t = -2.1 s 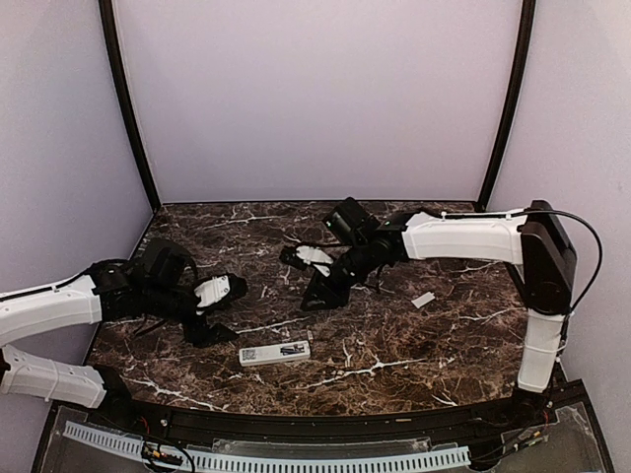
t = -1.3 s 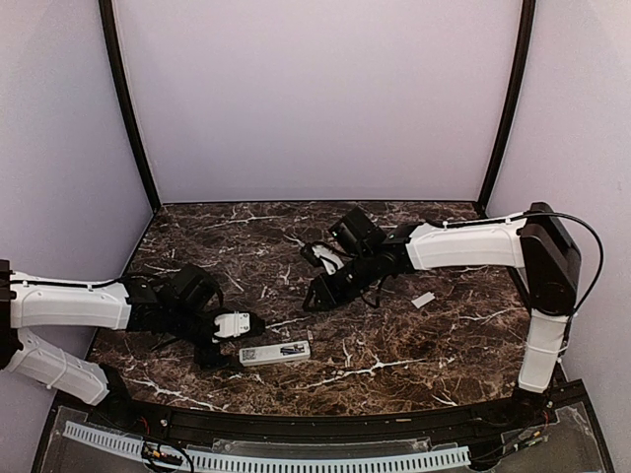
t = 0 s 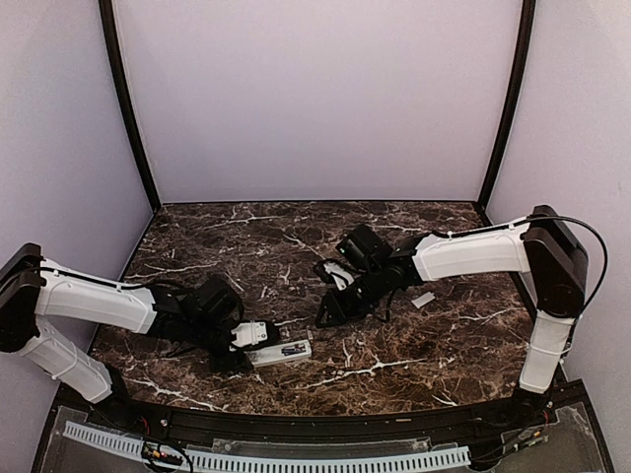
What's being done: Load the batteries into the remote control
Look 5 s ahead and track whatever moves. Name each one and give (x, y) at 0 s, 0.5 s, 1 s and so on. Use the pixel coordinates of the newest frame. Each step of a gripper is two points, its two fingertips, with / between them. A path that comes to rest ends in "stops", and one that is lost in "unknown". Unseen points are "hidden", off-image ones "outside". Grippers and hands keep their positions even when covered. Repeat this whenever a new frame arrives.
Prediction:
white remote control: (277, 353) (299, 352) (309, 361) stops
robot's left gripper: (251, 354)/(252, 369) (271, 351)/(272, 366) (283, 360)/(283, 375) (281, 356)/(283, 382) (258, 355)/(260, 381) (273, 347)/(275, 372) (279, 344)/(282, 368) (265, 300)/(281, 318) (237, 331)/(255, 336) (227, 334)/(246, 342) (213, 310)/(232, 313)
robot's right gripper: (317, 325)/(327, 323) (318, 329)/(329, 327) (330, 333)/(341, 331) (333, 342)/(344, 340) (315, 347)/(326, 345) (318, 355)/(328, 353) (316, 354)/(327, 352) (317, 353)/(328, 350) (317, 340)/(328, 338) (312, 340)/(324, 337) (282, 345)/(292, 340)

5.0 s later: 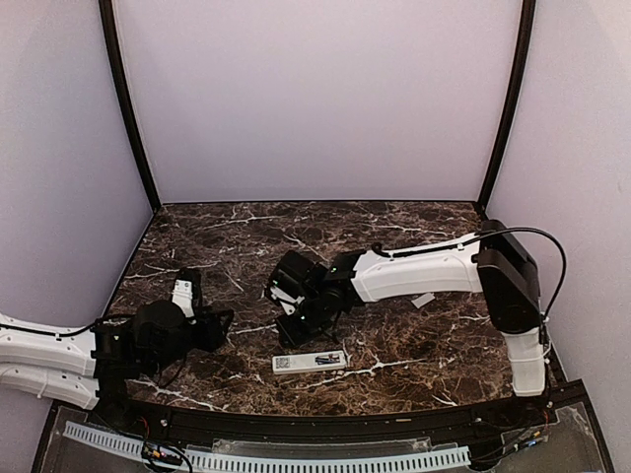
robot's left gripper: (213, 310)/(232, 313) (202, 314)/(221, 318) (209, 322)/(231, 330) (246, 338)/(268, 357) (267, 373)/(285, 407) (279, 374)/(294, 403) (286, 375)/(296, 393) stops
robot's right gripper: (282, 345)/(292, 340) (274, 354)/(281, 350) (271, 374)/(278, 369) (272, 340)/(280, 333) (313, 330)/(323, 323) (309, 345)/(317, 337) (308, 351)/(316, 343) (308, 349)/(315, 342) (315, 352)/(321, 347) (320, 356)/(324, 352) (320, 355)/(324, 352)

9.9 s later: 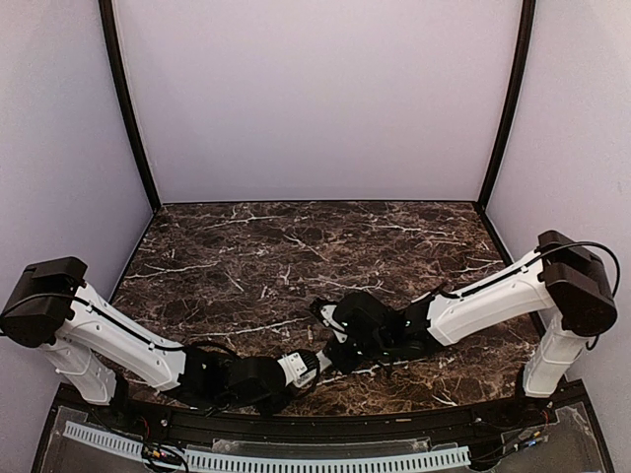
robot's left gripper: (290, 378)/(297, 391) (287, 385)/(290, 390) (289, 386)/(291, 389) (286, 384)/(289, 390) (269, 353)/(288, 382) (251, 345)/(277, 375) (248, 345)/(274, 374) (257, 352)/(280, 383) (283, 358)/(305, 394) (301, 357)/(320, 389) (310, 369)/(318, 382)
robot's right gripper: (328, 352)/(332, 348) (333, 346)/(338, 343) (338, 347)/(343, 342) (337, 319)/(346, 313) (312, 325)/(325, 318) (302, 338)/(318, 330) (307, 335)/(311, 333) (312, 333)/(313, 332) (327, 299)/(329, 298) (350, 295)/(352, 294) (363, 294)/(365, 294)

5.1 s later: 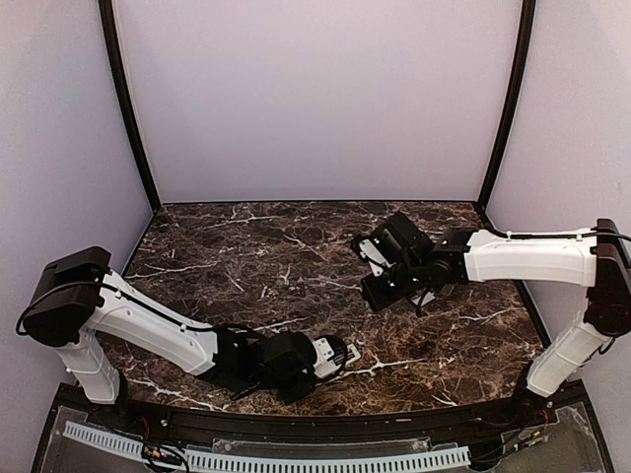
white remote control: (329, 368) (321, 357) (311, 352) (312, 377) (306, 393) (312, 383) (319, 384) stops
small copper-coloured battery: hidden (372, 283) (385, 270) (377, 296) (366, 331) hidden hidden (336, 383) stops
robot's left gripper: (310, 369)/(318, 382) (299, 356)/(305, 372) (288, 341)/(291, 361) (292, 372)/(292, 390) (287, 385)/(286, 401) (296, 374)/(296, 391) (304, 373)/(305, 403) (281, 350)/(294, 380) (250, 346)/(269, 366) stops
robot's right gripper: (365, 294)/(367, 293) (374, 287)/(376, 286) (391, 267)/(393, 266) (377, 298)/(378, 296) (372, 344)/(372, 342) (370, 351)/(369, 349) (372, 352)/(371, 350) (363, 364)/(363, 362) (346, 384)/(346, 382) stops

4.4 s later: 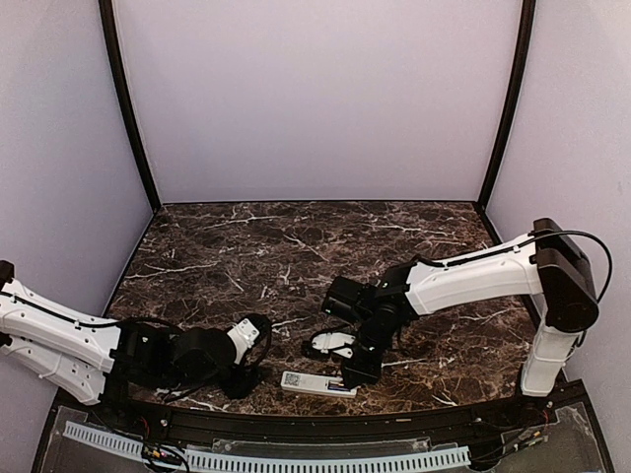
robot's left gripper: (251, 351)/(270, 372) (252, 348)/(271, 370) (251, 347)/(270, 368) (261, 354)/(277, 381) (298, 370)/(298, 406) (298, 364)/(297, 399) (307, 376)/(306, 399) (305, 379)/(307, 396) (311, 373)/(317, 395) (298, 366)/(307, 403) (292, 373)/(298, 407)
robot's right gripper: (347, 386)/(348, 385) (345, 384)/(345, 382) (343, 387)/(345, 380) (337, 379)/(340, 370) (350, 359)/(358, 353) (351, 369)/(359, 366) (351, 370)/(359, 368) (356, 364)/(364, 362) (361, 356)/(368, 354) (357, 357)/(364, 356) (357, 359)/(364, 357)

